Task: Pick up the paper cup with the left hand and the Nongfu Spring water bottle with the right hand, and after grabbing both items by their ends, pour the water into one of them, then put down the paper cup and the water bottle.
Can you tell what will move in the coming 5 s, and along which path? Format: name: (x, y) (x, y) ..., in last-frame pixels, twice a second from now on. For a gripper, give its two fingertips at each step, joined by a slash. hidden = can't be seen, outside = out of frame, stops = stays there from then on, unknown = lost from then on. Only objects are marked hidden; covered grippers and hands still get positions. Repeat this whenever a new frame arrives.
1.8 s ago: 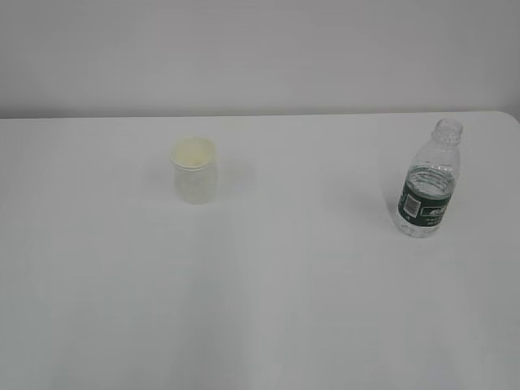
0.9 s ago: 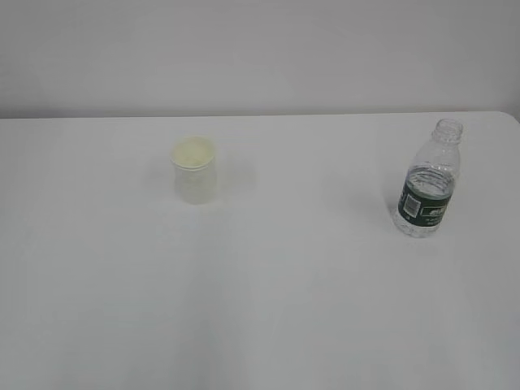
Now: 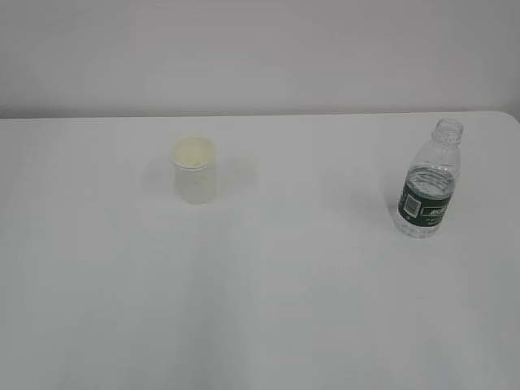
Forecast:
robot's left gripper: outside outside outside outside outside outside outside outside outside/(11, 91) (7, 135)/(44, 134) (40, 171)/(74, 175)
robot's right gripper: outside outside outside outside outside outside outside outside (494, 141)/outside (459, 168)/(510, 163) (457, 188)/(508, 185)

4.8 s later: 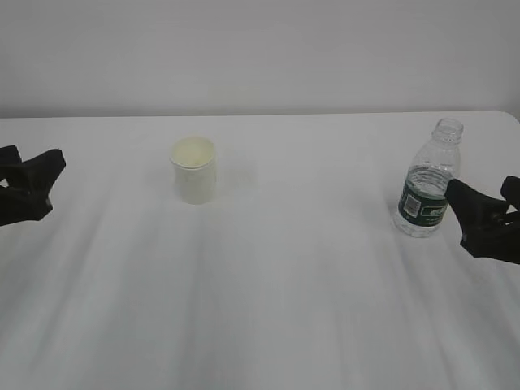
robot's left gripper: (26, 152)/(61, 155) (65, 199)/(96, 205) (85, 208)/(114, 219) stops
robot's right gripper: (450, 188)/(500, 183) (465, 201)/(516, 198) (461, 204)/(518, 200) (439, 261)/(490, 260) (422, 245)/(470, 244) (414, 218)/(463, 216) (406, 214)/(453, 211) (396, 202)/(441, 199) (390, 194)/(434, 191) (390, 192)/(431, 190) (394, 191)/(428, 189)

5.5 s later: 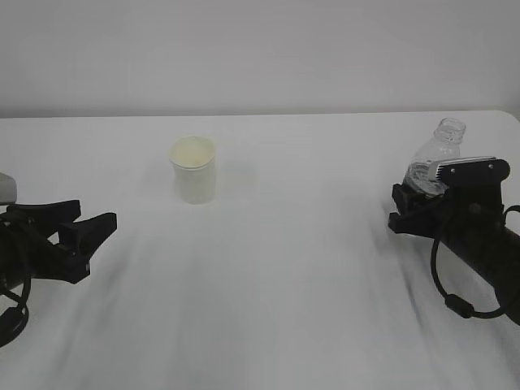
clear water bottle with green label: (427, 179) (429, 178) (439, 163) (444, 156) stops
robot's left gripper: (85, 208)/(114, 218) (83, 207)/(112, 217) (83, 204)/(112, 215) (135, 209)/(158, 225) (120, 200)/(150, 214) (131, 198)/(166, 214) (155, 192)/(187, 208) (168, 180)/(197, 198) (177, 176)/(205, 194) (180, 171)/(208, 189) (185, 176)/(212, 194)
robot's right gripper: (396, 192)/(425, 189) (400, 192)/(429, 184) (412, 171)/(443, 162) stops

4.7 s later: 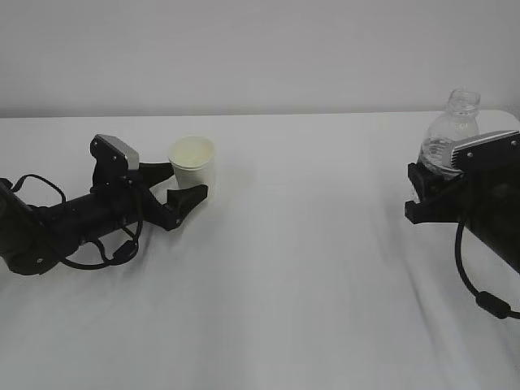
white paper cup: (194, 170) (194, 170) (194, 170) (194, 169) (193, 168) (192, 166) (191, 165) (187, 170) (181, 175) (181, 169) (200, 174)
robot's left gripper: (181, 171)/(209, 190) (185, 176)/(212, 194) (186, 173)/(213, 190) (188, 174)/(215, 192) (190, 165)/(216, 183) (190, 160)/(215, 176) (191, 161)/(212, 174) (192, 163)/(212, 177) (183, 170)/(203, 184) (180, 162)/(199, 179) (194, 161)/(208, 180)

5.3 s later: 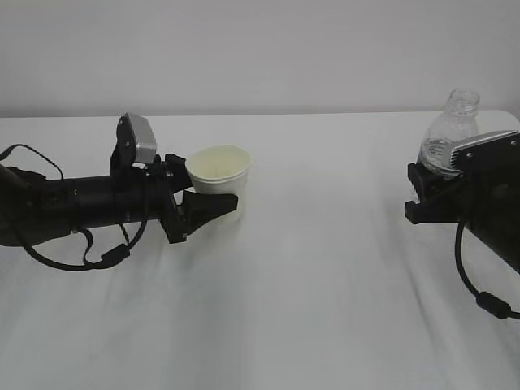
white paper cup: (220, 184) (251, 198) (280, 206) (298, 203) (313, 215) (327, 227) (341, 235) (364, 239) (362, 243) (345, 232) (346, 232)
clear water bottle with green label: (444, 156) (446, 160) (449, 148) (454, 134) (460, 131) (460, 137) (457, 143) (454, 151) (455, 156) (458, 159) (458, 160)
robot's left gripper: (226, 176)/(238, 198) (260, 192)/(272, 214) (291, 203)/(302, 228) (303, 192)/(315, 216) (324, 211)/(334, 236) (335, 223)/(344, 249) (346, 222)/(355, 250) (374, 233)/(382, 265) (371, 238)/(377, 270) (354, 227)/(360, 259) (355, 226)/(360, 259)
robot's right gripper: (411, 171)/(443, 161) (413, 175)/(445, 166) (422, 161)/(455, 151) (416, 156)/(449, 143) (426, 154)/(460, 139) (428, 160)/(461, 141) (430, 163)/(460, 138) (432, 165)/(457, 135) (435, 167)/(456, 134) (441, 167)/(459, 132) (443, 167)/(458, 132)

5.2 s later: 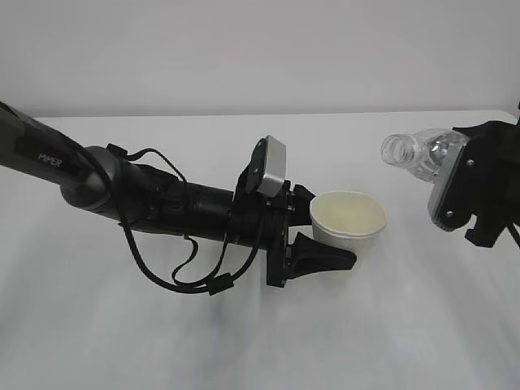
white paper cup: (346, 232) (357, 238) (357, 238) (358, 239) (362, 242) stops
robot's left gripper: (355, 226)/(360, 259) (366, 234)/(370, 269) (366, 234)/(370, 269) (366, 234)/(370, 269) (372, 239)/(376, 275) stops
robot's right gripper: (444, 167)/(457, 131) (446, 167)/(456, 131) (448, 163)/(455, 127) (449, 158)/(456, 121) stops

